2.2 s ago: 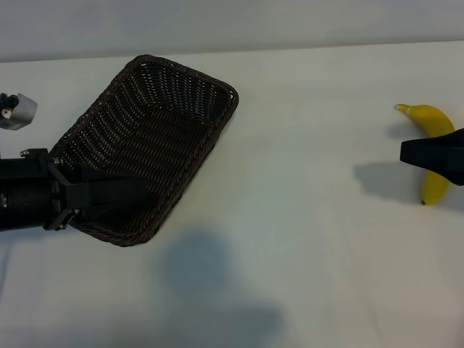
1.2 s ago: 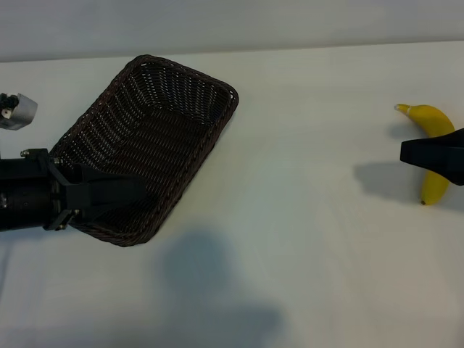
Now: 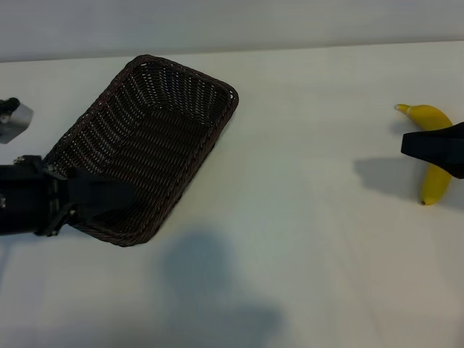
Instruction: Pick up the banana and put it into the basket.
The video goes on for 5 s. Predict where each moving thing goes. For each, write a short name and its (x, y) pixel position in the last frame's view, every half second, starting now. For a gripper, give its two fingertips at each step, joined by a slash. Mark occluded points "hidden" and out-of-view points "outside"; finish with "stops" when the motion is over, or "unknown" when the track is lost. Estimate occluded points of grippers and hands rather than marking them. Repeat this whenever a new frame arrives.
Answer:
dark brown wicker basket: (136, 150) (136, 150) (136, 150) (136, 150) (136, 150) (136, 150) (136, 150) (136, 150) (136, 150) (136, 150) (155, 142)
robot's left gripper: (112, 199)/(130, 194) (45, 221)/(70, 212) (23, 224)/(51, 212) (27, 223)/(53, 199) (31, 223)/(52, 195) (49, 234)/(69, 203) (56, 228)/(74, 198) (57, 230)/(75, 200) (66, 236)/(83, 206) (72, 230)/(87, 205) (71, 217)/(76, 209)

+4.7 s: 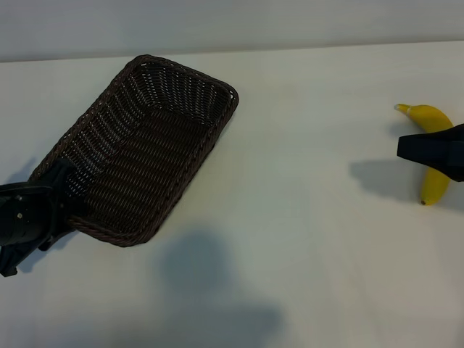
dark brown wicker basket: (136, 150) (165, 137) (193, 124) (221, 138) (240, 153) stops
robot's left gripper: (72, 224)/(82, 206) (70, 216)/(75, 208) (94, 151)/(101, 146) (124, 143)/(130, 140) (153, 149)/(160, 147) (152, 151)/(160, 149) (144, 156)/(163, 149) (141, 156)/(161, 148) (138, 157)/(164, 147) (136, 152)/(164, 142) (123, 140)/(152, 134)

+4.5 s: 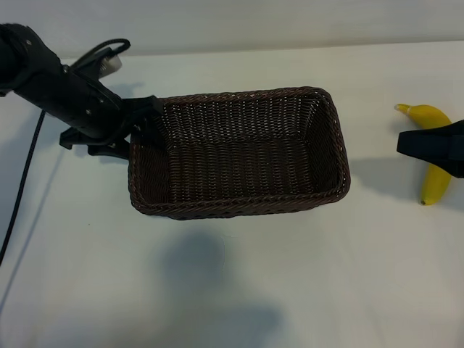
robot's left gripper: (136, 153)/(164, 143) (124, 139)/(153, 133) (112, 151)/(142, 148) (78, 162)/(111, 164) (3, 155)/(45, 158) outside/(33, 231) outside/(12, 294) outside outside outside outside

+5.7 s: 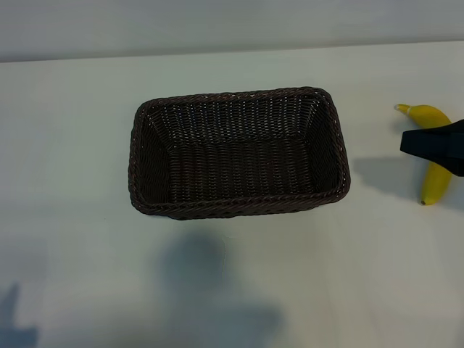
yellow banana: (437, 149) (437, 149) (437, 149) (437, 149) (437, 149) (440, 149) (446, 149) (461, 120) (447, 94) (373, 104) (293, 117)
robot's right gripper: (407, 143)/(418, 145) (428, 106)/(441, 108) (433, 104)/(447, 105) (438, 118)/(456, 118) (428, 130)/outside (427, 142)/(462, 138) (442, 153)/outside (458, 131)/outside (448, 98)/outside (327, 54)/(346, 37) (260, 98)/(270, 76)

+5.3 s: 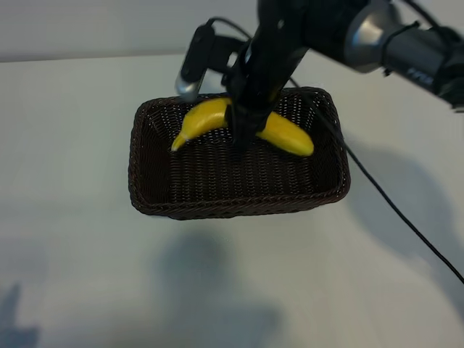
yellow banana: (242, 125) (237, 142) (237, 154) stops
robot's right gripper: (236, 131)/(242, 109) (230, 149)/(235, 128) (230, 155)/(236, 131) (237, 139)/(244, 111) (270, 99)/(283, 70) (392, 46)/(421, 27) (458, 57)/outside outside outside outside outside

